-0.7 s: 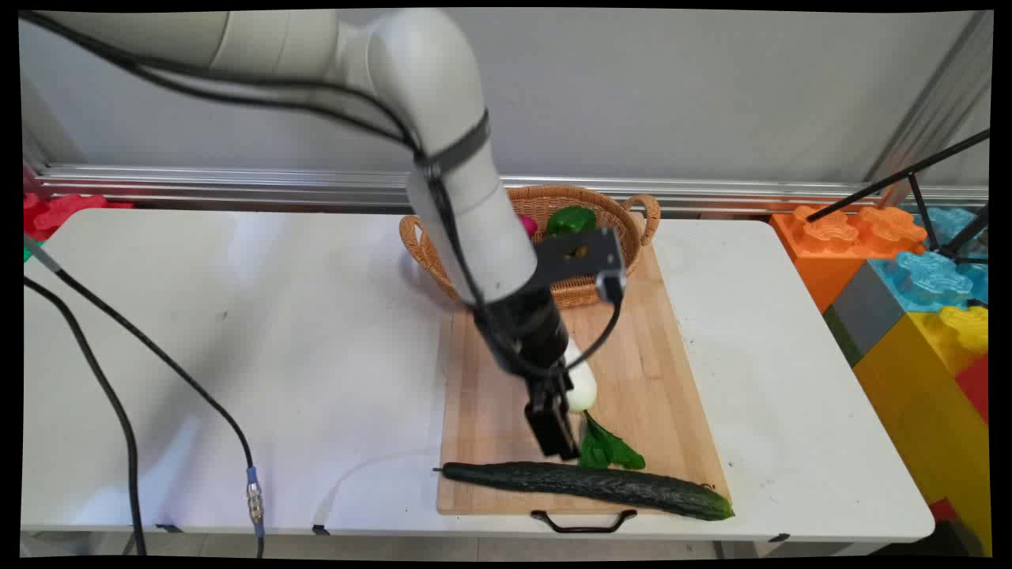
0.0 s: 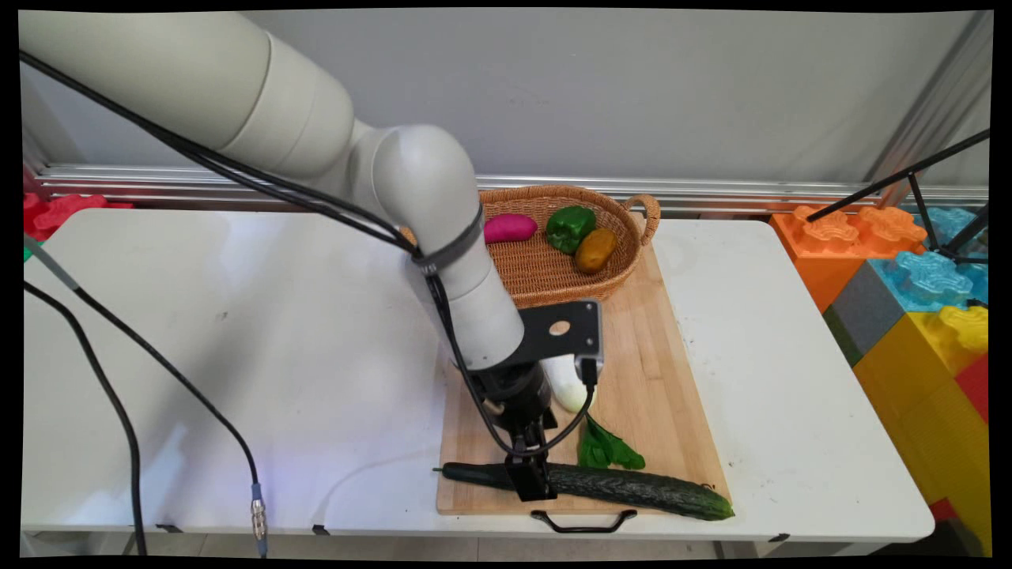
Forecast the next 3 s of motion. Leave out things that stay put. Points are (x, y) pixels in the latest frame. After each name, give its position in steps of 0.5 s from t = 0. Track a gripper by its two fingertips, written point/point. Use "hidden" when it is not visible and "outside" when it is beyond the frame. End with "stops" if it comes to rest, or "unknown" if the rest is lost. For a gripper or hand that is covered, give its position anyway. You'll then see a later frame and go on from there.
long dark green cucumber: (595, 487) (595, 487) (619, 486) (636, 362) (620, 218) (603, 232) (588, 243)
robot gripper: (536, 499)/(530, 471) (533, 493)/(531, 466) (555, 489)/(551, 467) (577, 371)/(570, 355) (571, 236)/(564, 221) (558, 239)/(548, 227) (547, 242)/(534, 232)

